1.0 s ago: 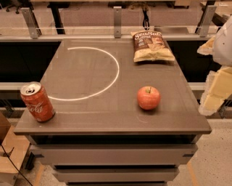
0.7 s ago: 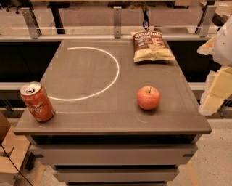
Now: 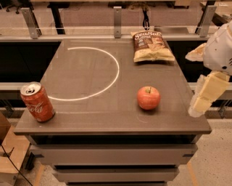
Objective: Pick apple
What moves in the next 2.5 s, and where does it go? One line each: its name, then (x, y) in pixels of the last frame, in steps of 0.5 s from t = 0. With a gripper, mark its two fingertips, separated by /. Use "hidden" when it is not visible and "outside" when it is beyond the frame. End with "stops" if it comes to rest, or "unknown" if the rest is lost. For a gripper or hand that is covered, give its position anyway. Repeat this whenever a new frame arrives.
red apple: (149, 98) (149, 98) (149, 98) (148, 99) (146, 104) (145, 93)
robot gripper: (192, 114)/(186, 57) (179, 118)/(174, 66) (167, 122)/(162, 74) (156, 123)/(152, 83) (146, 120)/(145, 94) (144, 108)/(144, 83)

